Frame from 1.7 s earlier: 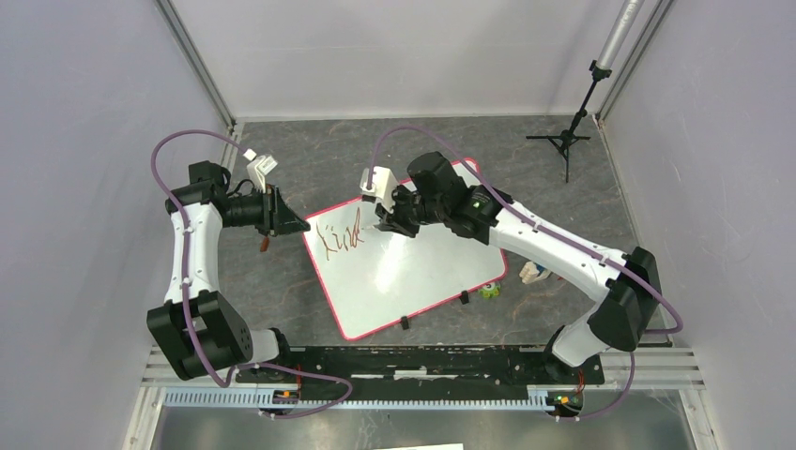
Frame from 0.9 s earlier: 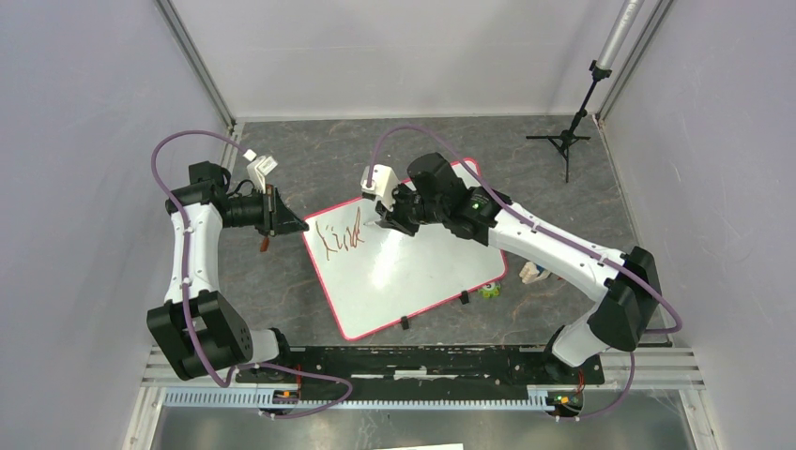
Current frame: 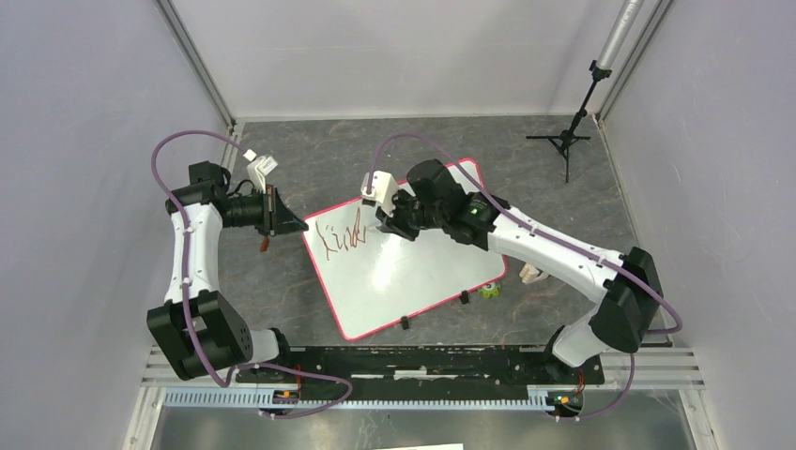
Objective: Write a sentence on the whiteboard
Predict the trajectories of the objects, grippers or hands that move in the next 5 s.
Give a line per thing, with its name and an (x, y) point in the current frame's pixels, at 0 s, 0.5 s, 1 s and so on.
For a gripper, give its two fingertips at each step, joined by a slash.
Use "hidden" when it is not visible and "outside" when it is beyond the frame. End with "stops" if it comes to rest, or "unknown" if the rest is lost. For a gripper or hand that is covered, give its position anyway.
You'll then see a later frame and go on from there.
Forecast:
white marker pen: (386, 229) (388, 223) (389, 234) (391, 226) (394, 218) (395, 218) (396, 225) (399, 219) stops
robot's right gripper: (383, 224)/(384, 222) (387, 219)/(387, 217) (388, 232)/(388, 230) (390, 226)/(391, 224) (395, 217)/(396, 216) (390, 213)/(391, 211) (395, 226)/(395, 224) (399, 216)/(399, 214) (404, 208)/(404, 206) (399, 211)/(400, 209) (403, 216)/(403, 215)

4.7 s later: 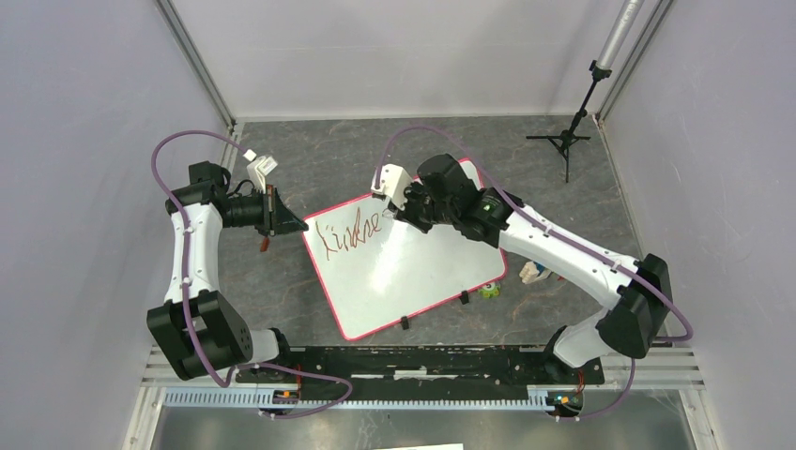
white marker pen: (399, 216) (402, 222) (401, 229) (413, 211) (415, 206) (411, 206) (410, 214) (415, 219) (418, 224) (417, 231) (417, 238)
robot's right gripper: (399, 214)/(400, 212) (408, 218)/(408, 216) (403, 228)/(403, 226) (409, 211)/(409, 210) (415, 202)/(416, 200) (411, 203)/(412, 201) (409, 212)/(410, 210) (418, 217)/(419, 215) (413, 226)/(414, 224) (413, 222)/(413, 220) (418, 231)/(418, 229)

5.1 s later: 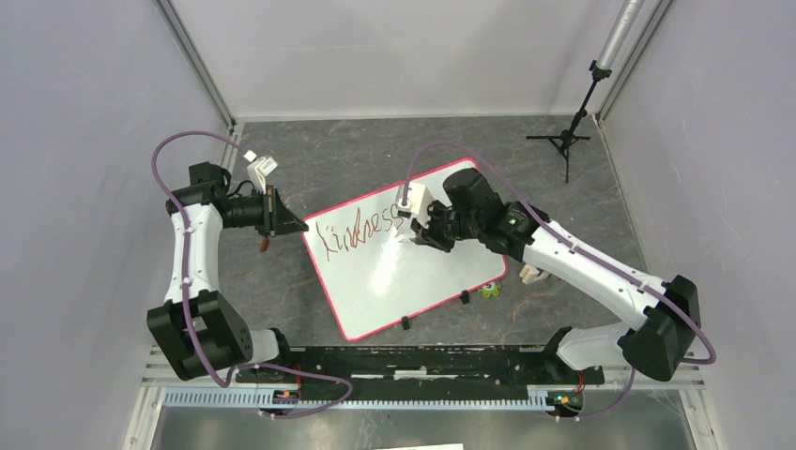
robot's right gripper: (415, 239)/(416, 237) (391, 268)/(391, 266) (386, 287)/(386, 285) (385, 287)/(385, 285) (370, 295)/(370, 293) (365, 297)/(365, 295) (365, 283)/(365, 281) (375, 287)/(375, 285) (375, 286)/(375, 284) (379, 283)/(379, 281) (381, 282)/(381, 280)

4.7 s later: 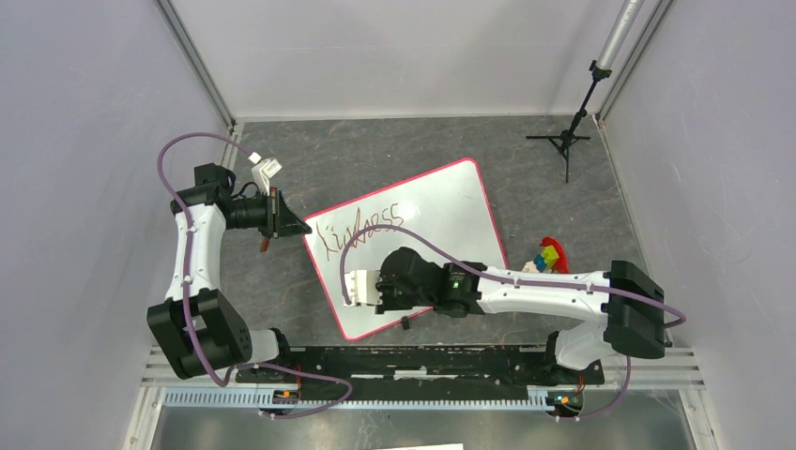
white marker pen: hidden hidden hidden hidden hidden hidden hidden (388, 273) (388, 290) (397, 269) (398, 265)
robot's right gripper: (381, 290)/(381, 288) (381, 276)/(381, 274) (391, 288)/(391, 286) (392, 280)/(392, 278) (393, 273)/(393, 271) (396, 283)/(396, 281) (402, 282)/(402, 280) (402, 268)/(402, 266) (404, 285)/(404, 283) (409, 266)/(409, 264) (408, 261)/(408, 259)

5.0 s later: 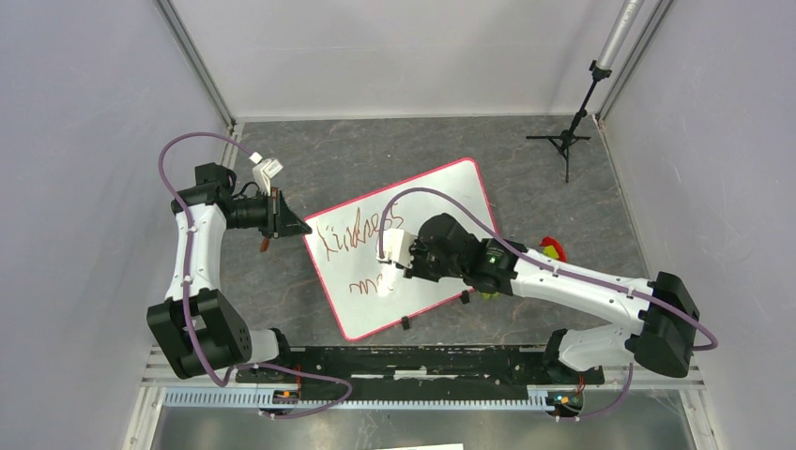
white marker pen: (398, 265) (398, 289) (397, 280) (401, 274) (404, 270) (403, 270) (405, 279) (409, 284) (414, 277) (415, 271) (416, 268)
robot's right gripper: (408, 263)/(408, 261) (414, 285)/(414, 283) (412, 271)/(412, 269) (417, 268)/(417, 266) (421, 266)/(421, 264) (416, 262)/(416, 260) (420, 276)/(420, 274) (424, 281)/(424, 279) (432, 272)/(432, 271) (430, 265)/(430, 263) (429, 264)/(429, 262)

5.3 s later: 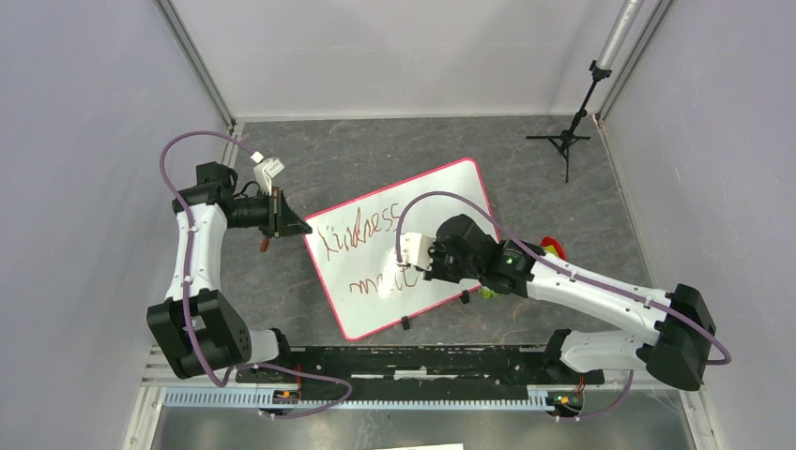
white marker pen: (417, 267) (414, 266) (411, 264) (414, 265) (416, 269) (416, 270) (416, 268) (414, 279) (412, 290) (420, 274) (419, 271)
robot's right gripper: (431, 263)/(431, 261) (435, 274)/(435, 272) (427, 258)/(427, 256) (429, 260)/(429, 258) (433, 264)/(433, 262) (434, 263)/(434, 261) (435, 260)/(435, 258) (436, 266)/(436, 264) (431, 290)/(431, 288) (436, 268)/(436, 266) (436, 264)/(436, 262)

